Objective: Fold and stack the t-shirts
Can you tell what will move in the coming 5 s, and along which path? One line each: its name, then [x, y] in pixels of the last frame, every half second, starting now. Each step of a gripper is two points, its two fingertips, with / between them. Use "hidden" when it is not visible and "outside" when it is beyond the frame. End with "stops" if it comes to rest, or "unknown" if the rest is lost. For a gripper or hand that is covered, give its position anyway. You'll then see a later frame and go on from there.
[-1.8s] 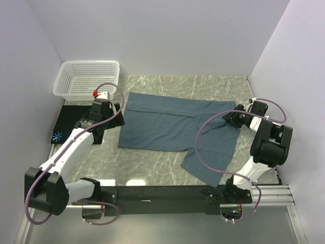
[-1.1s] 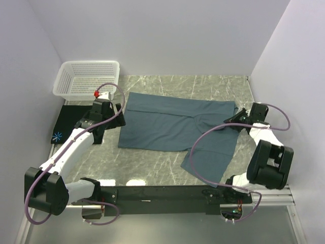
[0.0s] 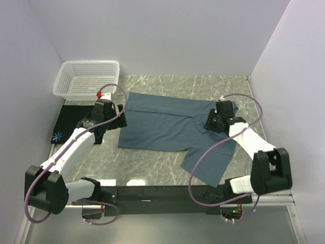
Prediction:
robot's right gripper: [205, 127]/[209, 128] [200, 130]/[205, 130] [202, 132]/[202, 132] [202, 132]/[202, 132] [200, 133]/[201, 133] [200, 130]/[200, 130] [198, 131]/[198, 131] [190, 130]/[194, 130] [226, 132]/[229, 135] [237, 133]/[238, 135] [241, 128]/[243, 131]

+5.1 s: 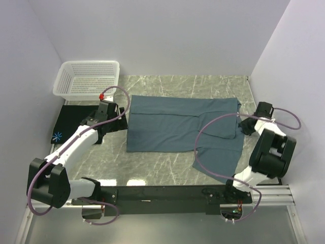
robot's left gripper: [110, 128]/[126, 125] [109, 135]/[125, 131] [109, 133]/[125, 129] [108, 132]/[124, 128] [108, 132]/[124, 128] [108, 132]/[124, 128] [108, 132]/[124, 128] [108, 132]/[124, 128] [108, 138]/[124, 133] [117, 150]/[130, 145] [123, 152]/[130, 150]
robot's right gripper: [239, 127]/[241, 130] [230, 130]/[235, 138] [228, 130]/[232, 137] [231, 130]/[235, 136] [232, 130]/[236, 137] [229, 130]/[232, 135] [233, 132]/[234, 134] [236, 140]/[236, 140] [240, 142]/[243, 148] [238, 145]/[242, 152] [238, 146]/[242, 152]

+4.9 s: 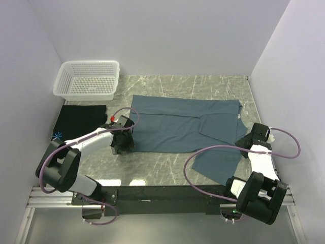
blue-grey t-shirt: [190, 132] [190, 132] [190, 132] [190, 132] [190, 132] [190, 127] [190, 121] stops
robot's left gripper: [121, 153]/[132, 150] [128, 149]/[128, 149] [128, 149]/[128, 149] [128, 149]/[128, 149] [126, 151]/[126, 151] [122, 138]/[122, 138] [125, 119]/[125, 119] [127, 116]/[127, 116] [125, 113]/[128, 113] [111, 112]/[127, 108] [108, 133]/[124, 128]
robot's right gripper: [237, 146]/[242, 152] [237, 151]/[242, 157] [235, 150]/[240, 157] [238, 151]/[241, 156] [241, 153]/[241, 153] [247, 143]/[247, 143] [245, 132]/[245, 132] [244, 130]/[244, 130] [244, 129]/[246, 131] [235, 124]/[241, 129] [223, 148]/[230, 153]

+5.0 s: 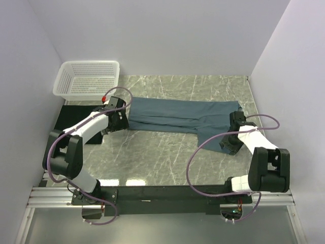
robot's left gripper: [109, 133]/[124, 128] [110, 129]/[125, 124] [110, 129]/[125, 124] [110, 131]/[125, 126] [112, 133]/[126, 129] [138, 122]/[146, 120] [145, 125]/[151, 124] [144, 118]/[149, 117] [136, 106]/[145, 103] [121, 122]/[135, 116] [123, 129]/[135, 121]
robot's right gripper: [223, 148]/[230, 153] [224, 149]/[224, 149] [229, 116]/[229, 116] [226, 99]/[226, 99] [230, 99]/[233, 102] [214, 106]/[218, 109] [209, 118]/[213, 120] [209, 118]/[213, 120] [213, 119]/[217, 122] [237, 127]/[241, 137] [239, 130]/[242, 141]

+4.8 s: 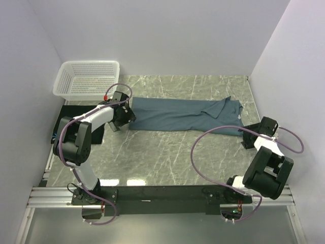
blue-grey t-shirt: [188, 116] [188, 116] [188, 117] [185, 125] [185, 128] stops
robot's left gripper: [121, 129]/[133, 122] [125, 129]/[136, 121] [129, 127]/[129, 127] [121, 137]/[121, 137] [112, 146]/[121, 139] [104, 136]/[119, 128] stops
robot's right gripper: [239, 131]/[242, 141] [240, 129]/[242, 138] [241, 136]/[241, 136] [244, 143]/[244, 143] [246, 138]/[249, 145] [223, 118]/[227, 124] [215, 122]/[219, 127] [212, 123]/[216, 128] [203, 104]/[206, 108] [211, 103]/[215, 107] [216, 118]/[219, 122]

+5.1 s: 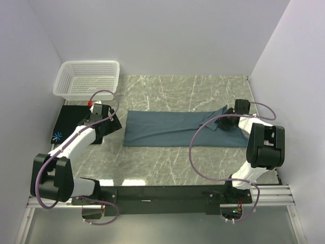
robot's left gripper: [104, 134]/[119, 127] [104, 134]/[119, 127] [104, 134]/[119, 127] [104, 134]/[119, 127] [105, 134]/[120, 127] [110, 136]/[125, 130] [124, 126]/[136, 122] [127, 123]/[136, 121] [130, 124]/[134, 123] [128, 123]/[128, 123] [121, 125]/[129, 123]
robot's right gripper: [215, 122]/[218, 126] [215, 125]/[216, 126] [219, 123]/[219, 123] [216, 132]/[218, 135] [219, 119]/[221, 121] [204, 124]/[206, 126] [210, 118]/[211, 120] [220, 119]/[221, 121] [220, 124]/[222, 125] [222, 125]/[223, 127] [224, 125]/[225, 127]

